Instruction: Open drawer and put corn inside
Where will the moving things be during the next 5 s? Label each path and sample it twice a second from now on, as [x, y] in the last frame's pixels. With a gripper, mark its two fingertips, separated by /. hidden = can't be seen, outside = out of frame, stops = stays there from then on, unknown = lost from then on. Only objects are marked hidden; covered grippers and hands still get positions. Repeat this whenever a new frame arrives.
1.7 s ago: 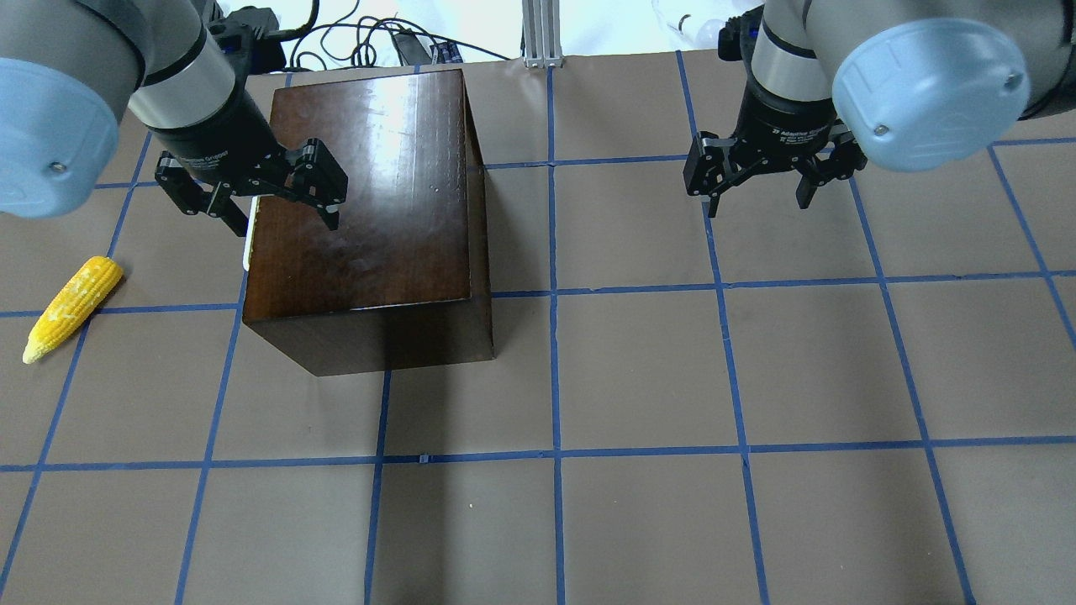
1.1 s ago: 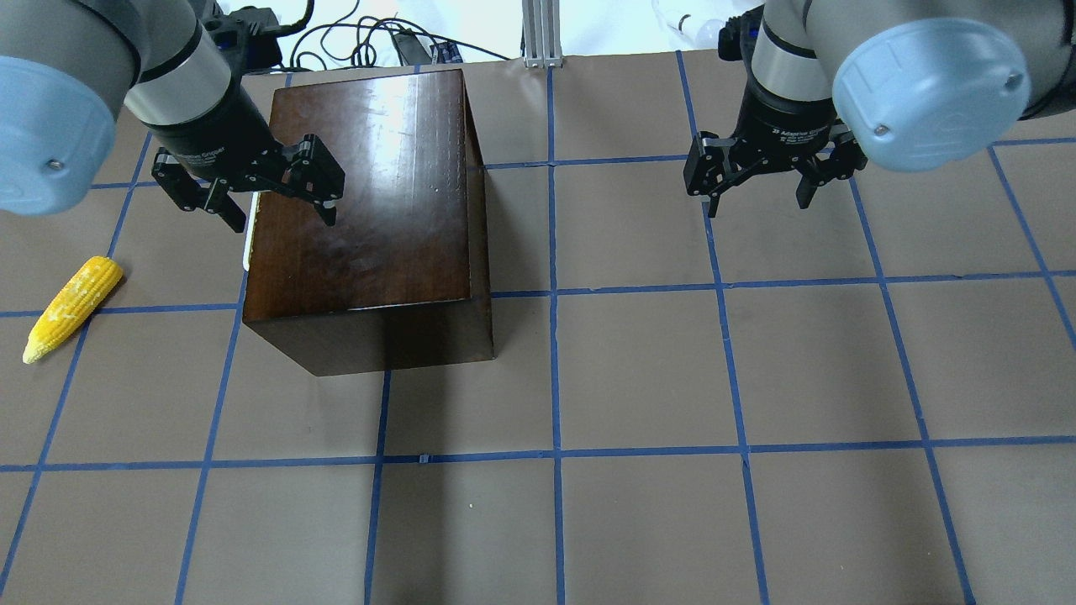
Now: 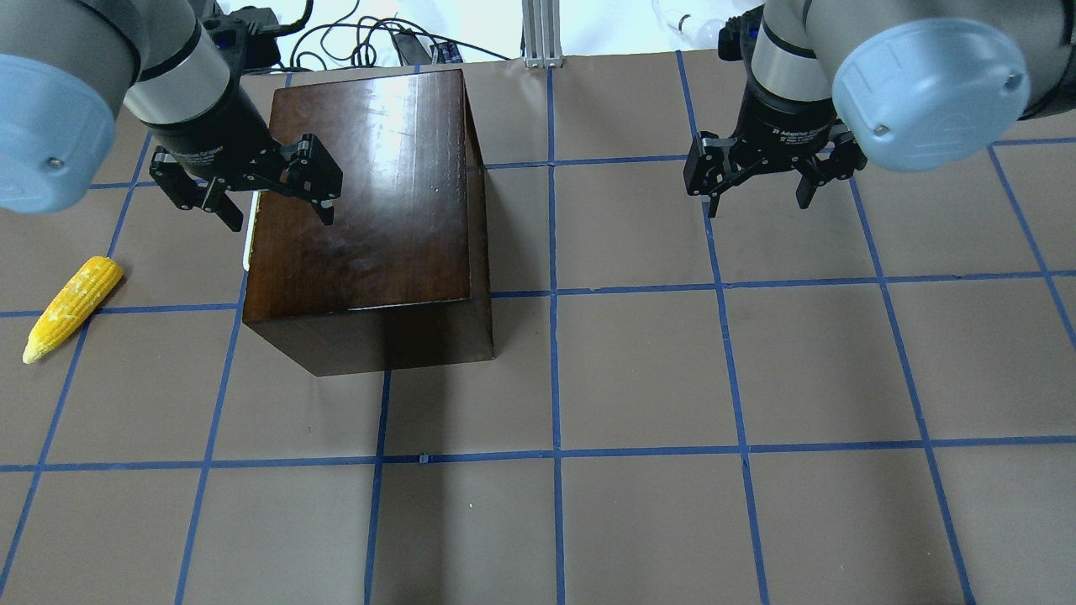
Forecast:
robot's left gripper: [243, 220]/[326, 213] [237, 200]/[319, 191] [182, 186]/[260, 168] [109, 188]/[177, 174] [132, 206]/[183, 193] [179, 216]/[221, 202] [205, 223]/[242, 206] [224, 225]/[257, 205] [235, 238]/[267, 217] [236, 241]/[268, 222] [227, 243]/[260, 225]

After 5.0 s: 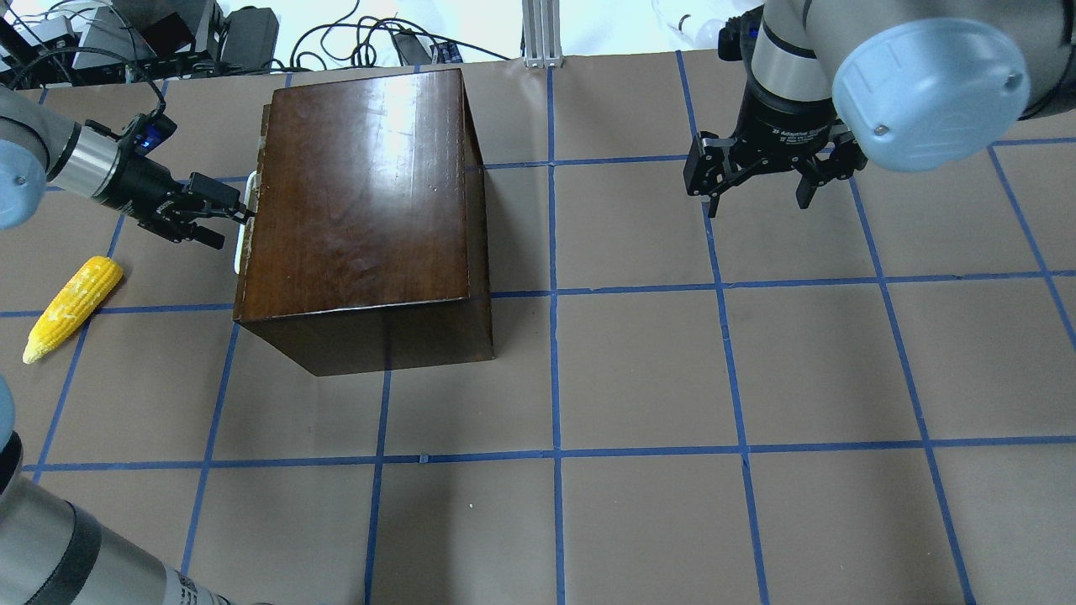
wooden drawer with white handle: [341, 223] [331, 224] [321, 225] [310, 225] [299, 226] [286, 227] [273, 227] [262, 229] stops
robot's left gripper: [227, 243]/[261, 225] [214, 238]/[248, 222] [199, 239]/[235, 223] [192, 238]/[228, 222] [178, 239]/[215, 226] [163, 240]/[201, 229] [146, 241]/[183, 232] [132, 240]/[169, 234] [92, 233]/[134, 231] [14, 244]/[60, 250] [12, 260]/[54, 277]

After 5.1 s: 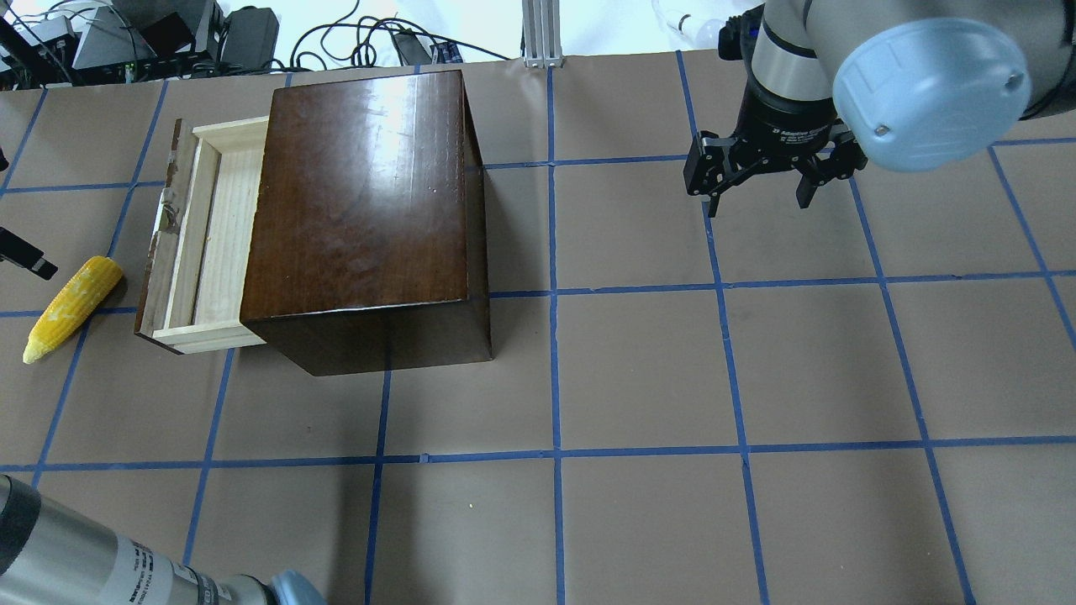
yellow corn cob: [72, 308] [72, 308] [71, 308] [53, 292] [20, 239] [19, 176] [41, 144] [99, 159] [159, 176] [211, 192] [224, 202]
robot's left gripper: [16, 264]/[58, 282] [46, 279]/[85, 299] [64, 291]/[95, 306] [62, 287]/[74, 293] [13, 239]/[26, 242] outside/[16, 165] [73, 130]/[92, 128] [159, 143]/[177, 139] [200, 176]/[216, 172] [214, 190]/[230, 187] [220, 196]/[238, 192]

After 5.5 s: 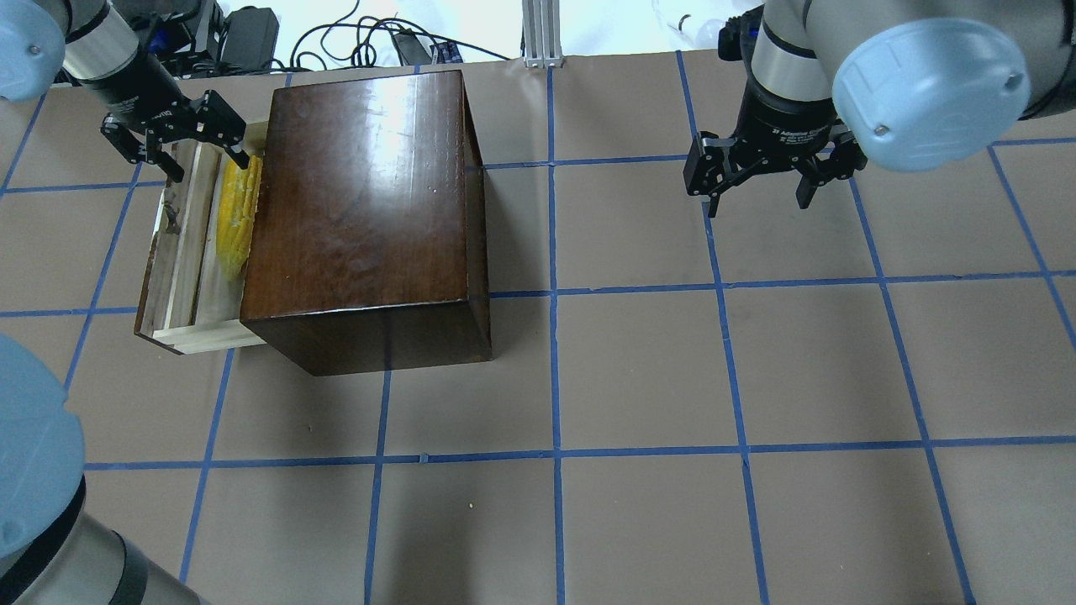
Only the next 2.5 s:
robot's left gripper: [185, 178]/[244, 165] [151, 129]/[216, 117] [230, 110]/[304, 99] [276, 148]/[354, 146] [265, 184]/[346, 183] [265, 193]/[345, 190]

